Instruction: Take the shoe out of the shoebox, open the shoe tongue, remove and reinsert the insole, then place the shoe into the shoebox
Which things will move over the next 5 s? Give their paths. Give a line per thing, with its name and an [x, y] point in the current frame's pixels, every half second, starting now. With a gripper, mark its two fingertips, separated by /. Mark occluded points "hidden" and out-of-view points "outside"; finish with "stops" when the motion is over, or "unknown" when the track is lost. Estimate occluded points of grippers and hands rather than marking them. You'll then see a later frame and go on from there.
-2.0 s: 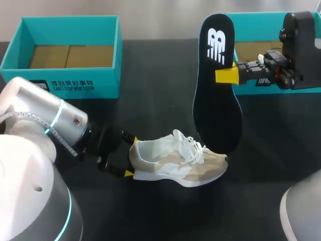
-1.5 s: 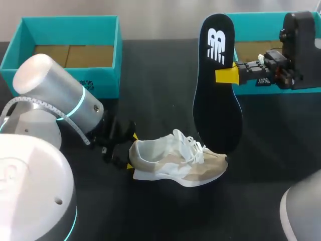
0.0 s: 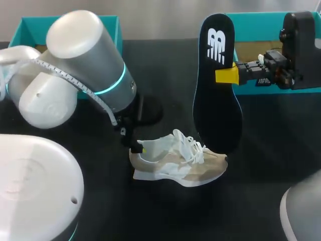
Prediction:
beige and white sneaker: [178, 161] [178, 161] [178, 161] [177, 160] [178, 160] [173, 164] [156, 172] [142, 177] [142, 181] [145, 180] [147, 180]
robot's left gripper: [145, 127]/[142, 153] [151, 124]/[150, 150] [160, 132]/[160, 155] [162, 141]/[163, 153] [166, 145]/[166, 146] [165, 139]/[164, 141] [158, 147]/[156, 148] [150, 156]/[148, 157] [154, 161]/[153, 162] [158, 162]/[157, 162] [174, 153]/[157, 159]

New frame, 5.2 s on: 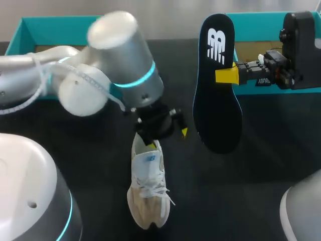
black and blue insole: [217, 86] [219, 85] [222, 84] [221, 79] [217, 70] [212, 60] [209, 53] [205, 51] [194, 53] [183, 54] [175, 57]
robot's left gripper: [181, 139]/[156, 150] [175, 102]/[151, 121] [159, 68]/[144, 94] [146, 51]/[146, 81] [137, 52]/[147, 80] [137, 54]/[146, 79] [130, 50]/[135, 74] [136, 51]/[139, 75] [150, 54]/[152, 75] [164, 48]/[165, 70] [170, 53]/[170, 66]
robot's right gripper: [215, 79]/[215, 79] [215, 79]/[215, 79] [215, 79]/[215, 79] [222, 64]/[221, 64] [211, 46]/[211, 46] [207, 43]/[207, 44] [202, 39]/[202, 39] [194, 37]/[194, 38] [179, 37]/[179, 38] [177, 39]/[177, 40] [167, 43]/[167, 43]

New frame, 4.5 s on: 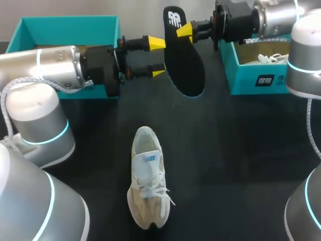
black and blue insole: [183, 54] [175, 57] [172, 58] [172, 59] [158, 66] [139, 72] [125, 71] [122, 59] [120, 61] [119, 63] [128, 71]
robot's left gripper: [164, 48]/[165, 70] [170, 53]/[170, 66] [168, 60]/[168, 66] [170, 61]/[170, 63] [155, 70]/[155, 71] [133, 75]/[133, 78] [123, 72]/[123, 74] [118, 62]/[118, 65] [115, 65]/[115, 67] [115, 65]/[115, 66] [125, 74]/[125, 74]
robot's right gripper: [177, 39]/[177, 40] [167, 43]/[167, 43] [167, 43]/[167, 44] [168, 43]/[168, 43] [176, 40]/[177, 58] [183, 42]/[184, 67] stops

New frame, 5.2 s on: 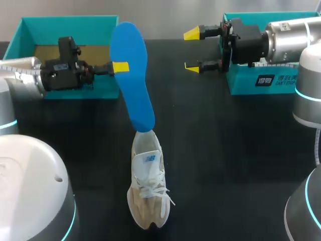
black and blue insole: [132, 75] [135, 82] [137, 88] [135, 91] stops
robot's left gripper: [128, 70]/[128, 70] [130, 74]/[130, 73] [134, 78]/[134, 77] [131, 83]/[131, 81] stops
robot's right gripper: [183, 43]/[184, 68] [183, 43]/[184, 68] [183, 43]/[184, 68] [173, 50]/[181, 70] [161, 30]/[178, 53] [149, 21]/[177, 39] [141, 24]/[174, 33] [128, 33]/[164, 36] [115, 36]/[151, 37] [116, 32]/[152, 37] [141, 31]/[173, 44]

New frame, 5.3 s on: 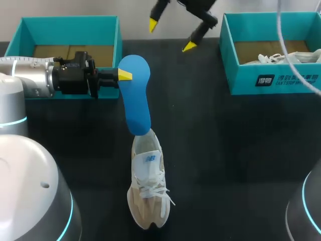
black and blue insole: [134, 92] [134, 92] [134, 92] [134, 92] [132, 88] [122, 72] [117, 62] [114, 57] [114, 60] [116, 66] [118, 69]
robot's left gripper: [132, 82]/[132, 80] [132, 82]/[132, 80] [132, 82]/[132, 80] [132, 82]/[132, 80] [130, 79]/[130, 78] [120, 66]/[120, 66] [117, 66]/[117, 66] [113, 65]/[113, 66] [111, 67]/[111, 69] [113, 69]/[113, 72] [114, 72]/[114, 74]
robot's right gripper: [151, 36]/[180, 52] [160, 41]/[181, 63] [163, 47]/[176, 73] [166, 56]/[172, 82] [166, 59]/[170, 83] stops

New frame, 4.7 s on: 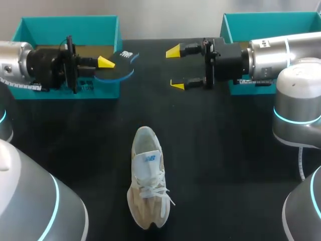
black and blue insole: [118, 67] [118, 71] [128, 69] [130, 71] [131, 73] [133, 74] [132, 76] stops
robot's left gripper: [114, 71]/[114, 73] [115, 74]/[115, 76] [125, 73]/[125, 75] [130, 78]/[130, 80] [130, 79]/[130, 80] [130, 79]/[130, 80] [130, 81]/[130, 82] [128, 81]/[128, 82] stops
robot's right gripper: [166, 60]/[170, 84] [166, 60]/[170, 84] [162, 65]/[166, 89] [146, 76]/[151, 95] [141, 78]/[146, 96] [132, 80]/[138, 96] [127, 88]/[130, 95] [124, 88]/[126, 93] [126, 89]/[128, 94] [128, 89]/[129, 93] [129, 91]/[129, 92]

